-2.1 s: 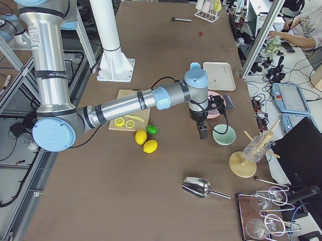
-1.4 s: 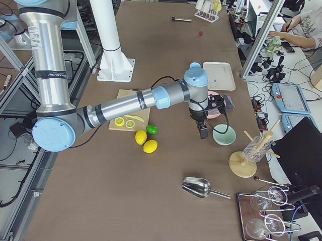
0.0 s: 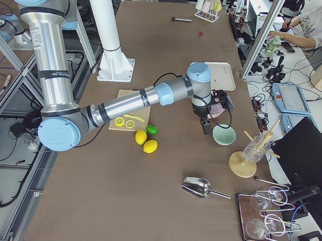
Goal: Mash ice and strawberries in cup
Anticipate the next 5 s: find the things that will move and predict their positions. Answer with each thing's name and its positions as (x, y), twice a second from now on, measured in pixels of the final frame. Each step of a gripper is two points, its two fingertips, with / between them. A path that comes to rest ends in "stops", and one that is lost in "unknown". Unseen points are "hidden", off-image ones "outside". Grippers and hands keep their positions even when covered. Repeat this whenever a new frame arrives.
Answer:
clear ice cube: hidden (209, 109) (209, 109) (209, 109) (209, 109) (209, 109) (209, 109) (209, 109) (209, 110) (210, 108) (212, 102)
robot's right gripper: (201, 119)/(206, 133) (206, 108)/(212, 122) (214, 90)/(219, 101) (216, 83)/(218, 94) (219, 89)/(219, 100) (217, 91)/(216, 102) (213, 96)/(212, 106) (211, 99)/(210, 109) (210, 102)/(210, 111) (210, 105)/(210, 109) (210, 103)/(210, 106)

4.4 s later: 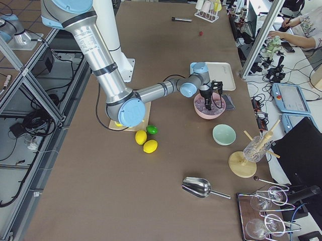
clear ice cube: (209, 110) (211, 103) (214, 97) (214, 89) (210, 77) (206, 65) (202, 60) (200, 63) (198, 65) hidden hidden
robot's left gripper: outside outside outside outside outside outside/(199, 1) outside/(197, 2) stops
robot's right gripper: (210, 104)/(210, 110) (210, 104)/(210, 107) (212, 99)/(212, 102) (217, 84)/(217, 88) (215, 68)/(216, 71) (206, 59)/(206, 62) (203, 58)/(204, 60) (202, 60)/(203, 62) (199, 62)/(200, 64) (196, 63)/(197, 65) (194, 56)/(197, 64)

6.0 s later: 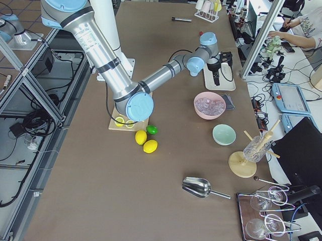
robot's right gripper: (217, 73)/(218, 84) (216, 89)/(215, 99) (210, 94)/(209, 103) (208, 98)/(206, 107) (207, 101)/(205, 108) (207, 101)/(205, 108) (207, 102)/(205, 109) (207, 101)/(205, 108) (207, 102)/(205, 109) stops

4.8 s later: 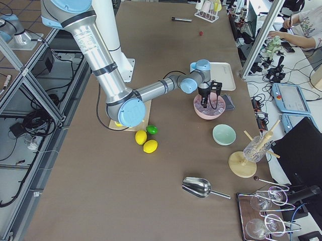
clear ice cube: (205, 108) (210, 103) (213, 85) (215, 66) (210, 63) (205, 61) hidden hidden hidden hidden hidden
robot's left gripper: outside/(199, 2) outside/(199, 2) outside/(199, 2) outside/(198, 3) outside/(197, 4) outside/(196, 4) outside/(194, 4) stops
robot's right gripper: (206, 105)/(205, 107) (210, 101)/(209, 103) (218, 83)/(218, 86) (216, 63)/(216, 66) (209, 54)/(209, 57) (204, 56)/(204, 58) (202, 60)/(202, 62) (200, 62)/(200, 64) (198, 62)/(199, 65) (201, 55)/(203, 63) (212, 64)/(217, 73)

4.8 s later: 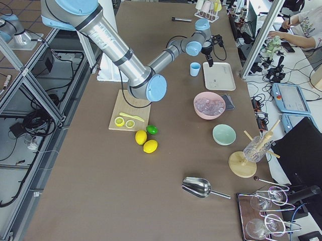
robot's right gripper: (207, 58)/(211, 67) (220, 70)/(223, 80) (230, 79)/(228, 90) (228, 94)/(224, 104) (221, 98)/(216, 107) (219, 102)/(216, 110) (220, 104)/(217, 112) (221, 104)/(218, 111) (221, 105)/(218, 112) (221, 106)/(218, 113) (221, 107)/(220, 110)

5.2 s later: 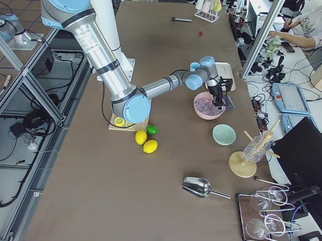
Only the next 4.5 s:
robot's right gripper: (221, 106)/(220, 109) (222, 104)/(221, 107) (223, 96)/(223, 99) (221, 83)/(221, 83) (216, 81)/(216, 81) (211, 92)/(212, 97) (208, 96)/(212, 106) (212, 97)/(215, 106) (211, 97)/(214, 105) (211, 99)/(215, 107)

